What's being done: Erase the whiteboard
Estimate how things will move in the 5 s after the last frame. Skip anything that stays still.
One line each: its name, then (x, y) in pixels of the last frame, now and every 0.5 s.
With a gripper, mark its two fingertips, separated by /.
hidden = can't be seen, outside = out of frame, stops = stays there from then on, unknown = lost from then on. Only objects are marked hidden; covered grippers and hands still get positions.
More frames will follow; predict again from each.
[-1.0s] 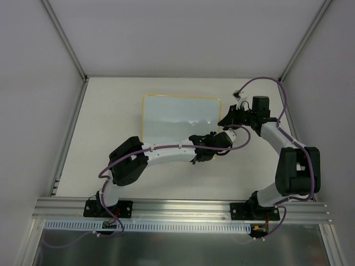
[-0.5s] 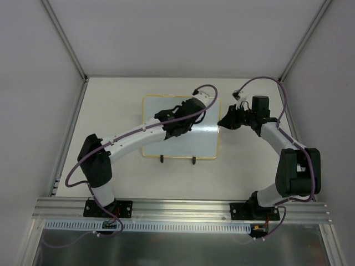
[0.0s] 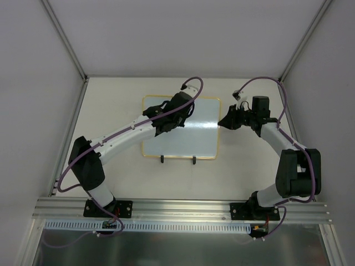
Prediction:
robot's left gripper: (179, 115)/(181, 117) (203, 129)/(205, 131) (202, 130)/(204, 132) (195, 122)/(197, 124) (195, 122)/(197, 123) (195, 122)/(197, 124) (195, 123)/(197, 125) (202, 124)/(204, 126) (204, 127)/(205, 129) (200, 115)/(202, 117) (196, 120)/(198, 122)
robot's right gripper: (219, 123)/(220, 123) (219, 123)/(220, 123) (220, 123)/(220, 122) (220, 123)/(220, 123) (219, 125)/(222, 124) (214, 128)/(219, 126) (216, 129)/(217, 128) stops

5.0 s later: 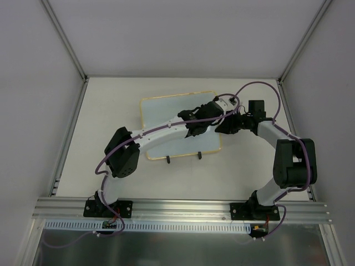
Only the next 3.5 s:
red eraser: hidden hidden hidden (110, 122) (111, 130) stops
robot's left gripper: (197, 119)/(199, 122) (188, 115)/(190, 117) (131, 94)/(134, 94) (109, 123)/(112, 122) (105, 129)/(118, 124) (78, 95)/(101, 88) (40, 97)/(72, 90) (39, 98)/(72, 92)
robot's right gripper: (216, 130)/(218, 129) (216, 130)/(223, 127) (235, 115)/(253, 112) (251, 124)/(273, 126) (253, 133)/(276, 135) (277, 121)/(306, 124) (303, 116)/(339, 120) (303, 115)/(340, 119)

